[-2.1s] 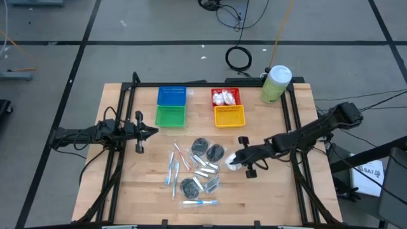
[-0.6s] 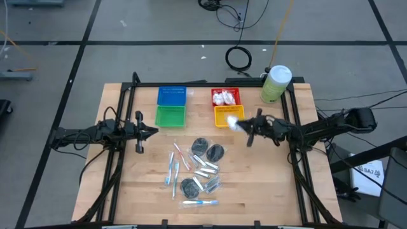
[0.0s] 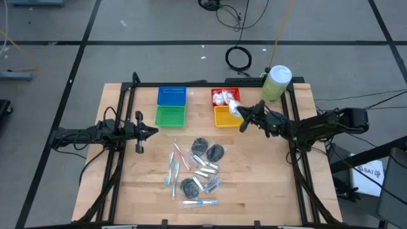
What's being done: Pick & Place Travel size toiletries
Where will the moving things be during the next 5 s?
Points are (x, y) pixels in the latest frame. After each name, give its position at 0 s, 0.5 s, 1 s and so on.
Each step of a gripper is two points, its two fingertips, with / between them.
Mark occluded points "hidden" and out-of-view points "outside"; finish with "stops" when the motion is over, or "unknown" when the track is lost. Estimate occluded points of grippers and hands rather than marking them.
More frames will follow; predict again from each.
bag of cotton balls: (235, 107) (230, 93) (228, 94) stops
robot's right gripper: (237, 106)/(237, 106) (231, 92)/(231, 92) (230, 94)/(231, 94) (230, 93)/(234, 89) (231, 94)/(237, 89) (228, 100)/(232, 95) (231, 94)/(236, 90) (228, 96)/(233, 92) (224, 100)/(224, 100) (230, 99)/(230, 99) (230, 97)/(230, 97)

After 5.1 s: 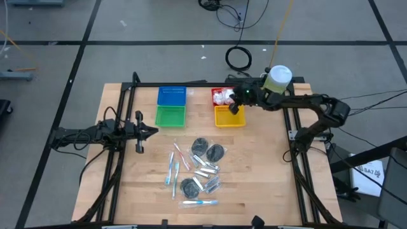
robot's left gripper: (159, 130)/(159, 131) (159, 130)/(159, 131) (159, 130)/(159, 131) (159, 129)/(159, 130) (158, 125)/(158, 126) (157, 120)/(157, 121) (169, 144)/(169, 145) (168, 160)/(173, 165) (165, 161)/(171, 166) (160, 159)/(163, 161) (167, 159)/(167, 159)
robot's right gripper: (230, 96)/(230, 96) (230, 118)/(230, 118) (242, 145)/(242, 145) (249, 148)/(249, 148) stops

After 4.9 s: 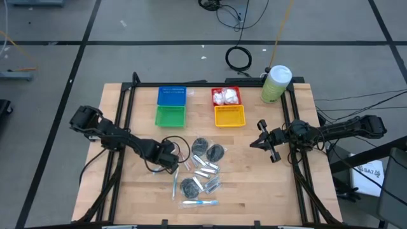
wrapped blue toothbrush: (167, 163) (165, 152) (160, 119) (162, 93) (170, 88) (174, 95) stops
robot's left gripper: (167, 159)/(167, 160) (171, 148)/(171, 149) (166, 111)/(166, 112) (166, 85)/(166, 85) (174, 84)/(175, 84) (176, 89)/(176, 89) (171, 88)/(174, 92) (172, 84)/(176, 88) (185, 113)/(187, 118) (182, 161)/(182, 167) (185, 149)/(184, 155)

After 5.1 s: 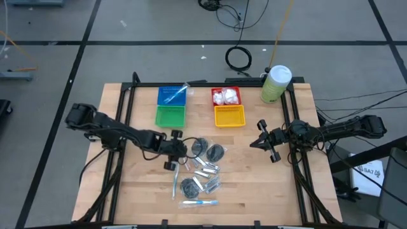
wrapped red toothbrush: (183, 156) (183, 156) (186, 155) (187, 155) (188, 155) (186, 150) (180, 127) (177, 102) (173, 89) (174, 92) (175, 94)
bagged black round item: (200, 147) (200, 147) (200, 144) (200, 142) (200, 138) stops
bagged black round item: (215, 153) (215, 153) (216, 153) (217, 152) (220, 149) (223, 147) stops
small toothpaste tube: (199, 160) (199, 160) (202, 159) (204, 157) (208, 153) (211, 150) stops
small toothpaste tube: (193, 161) (193, 161) (197, 159) (199, 157) (199, 153) (199, 149) stops
robot's left gripper: (185, 149)/(184, 155) (183, 149)/(182, 155) (185, 152)/(184, 158) (185, 153)/(186, 159) (185, 158)/(185, 159) (187, 154)/(187, 155) (183, 124)/(183, 125) (175, 100)/(175, 100) (171, 90)/(171, 90) (171, 95)/(171, 96) (170, 94)/(171, 95)

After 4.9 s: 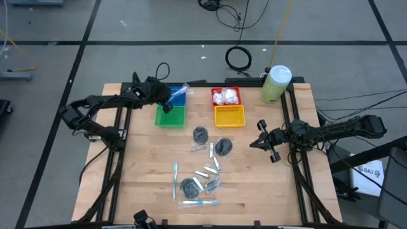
wrapped teal toothbrush: (175, 181) (175, 181) (175, 181) (175, 181) (175, 181) (175, 181) (175, 181) (174, 180) (174, 180) (170, 178) (160, 174)
robot's left gripper: (171, 94)/(172, 95) (172, 92)/(172, 94) (167, 84)/(172, 92) (165, 85)/(171, 92) (164, 92)/(170, 97) (166, 86)/(171, 91) (178, 110)/(180, 117) (178, 153)/(178, 160) (176, 177)/(176, 183) (169, 182)/(169, 188) (152, 166)/(155, 171)

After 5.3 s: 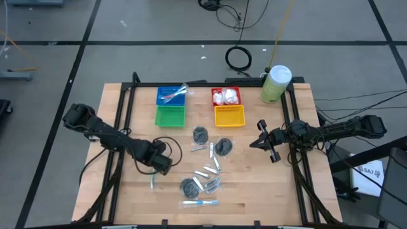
wrapped teal toothbrush: (154, 171) (153, 172) (153, 172) (156, 171) (160, 171) (162, 170) (163, 170) (164, 170) (165, 169) (168, 166) (171, 146)
robot's left gripper: (153, 160)/(158, 163) (148, 161)/(155, 165) (152, 163)/(159, 168) (174, 161)/(176, 167) (170, 162)/(171, 168) (160, 165)/(163, 171) (160, 168)/(163, 173) (162, 165)/(164, 171) (163, 166)/(164, 168) (168, 165)/(168, 165) (173, 150)/(173, 150)

